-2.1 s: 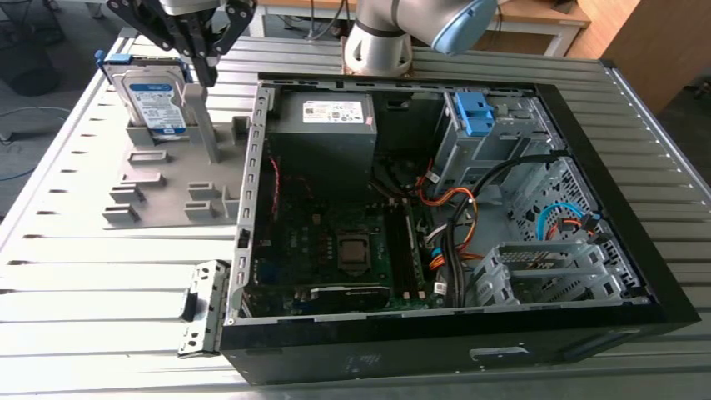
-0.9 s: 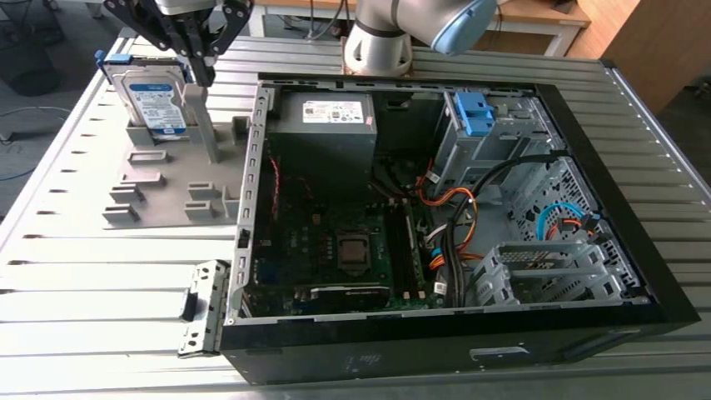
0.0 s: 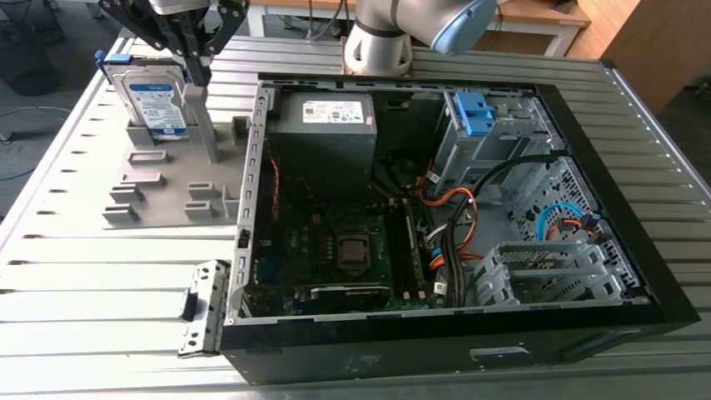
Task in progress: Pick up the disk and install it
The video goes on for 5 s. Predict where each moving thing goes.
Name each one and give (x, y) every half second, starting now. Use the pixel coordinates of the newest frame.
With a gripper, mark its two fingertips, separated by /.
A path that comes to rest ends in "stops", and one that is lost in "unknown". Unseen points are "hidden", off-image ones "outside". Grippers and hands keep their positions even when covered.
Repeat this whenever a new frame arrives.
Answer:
gripper: (206, 81)/(205, 81) (203, 81)/(202, 81) (197, 80)/(197, 80) (196, 80)/(196, 80) (195, 80)/(194, 80) (194, 80)/(193, 80) (193, 80)/(193, 80) (191, 80)/(191, 80) stops

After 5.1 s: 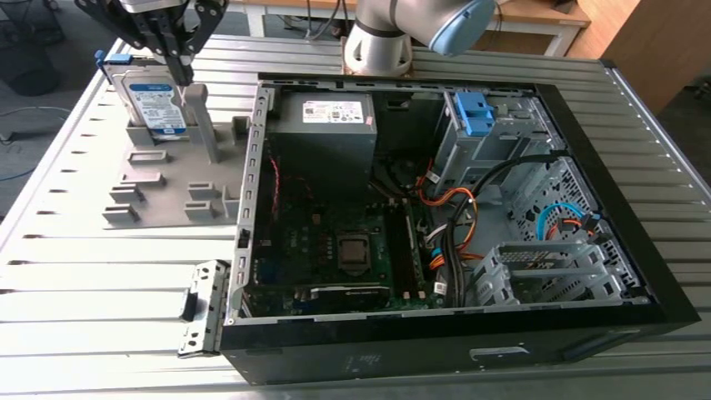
gripper: (187, 80)/(186, 80) (185, 80)/(185, 80) (184, 80)/(184, 80) (183, 80)/(183, 80) (181, 80)/(180, 80) (179, 80)/(179, 80) (177, 80)/(177, 80) (176, 80)/(175, 80) stops

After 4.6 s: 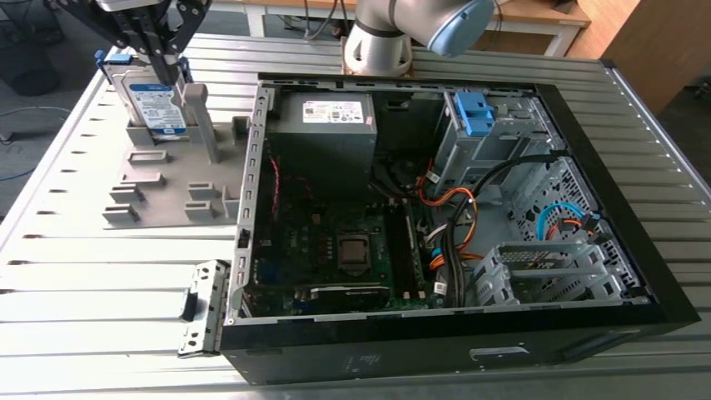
gripper: (172, 79)/(171, 79) (170, 79)/(170, 79) (169, 79)/(168, 79) (167, 79)/(167, 79) (165, 79)/(165, 79) (162, 79)/(162, 79) (159, 80)/(159, 80) (156, 83)/(156, 83) (148, 81)/(148, 81) (143, 78)/(142, 78) (140, 77)/(139, 77)

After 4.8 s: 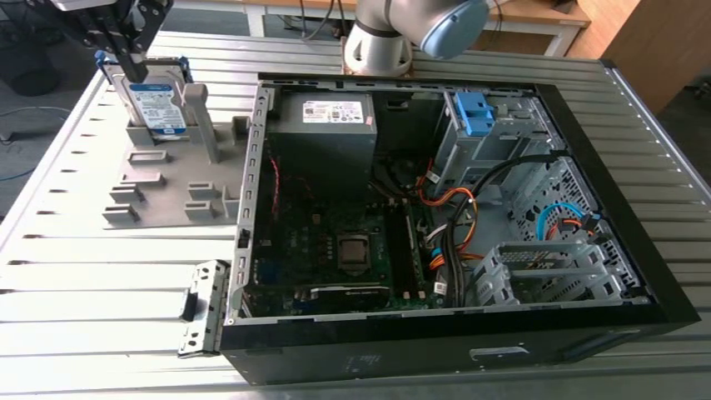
gripper: (140, 77)/(140, 77) (140, 76)/(140, 76) (141, 72)/(140, 72) (136, 67)/(135, 67) (131, 63)/(130, 63) (126, 61)/(126, 61) (126, 63)/(126, 63) stops

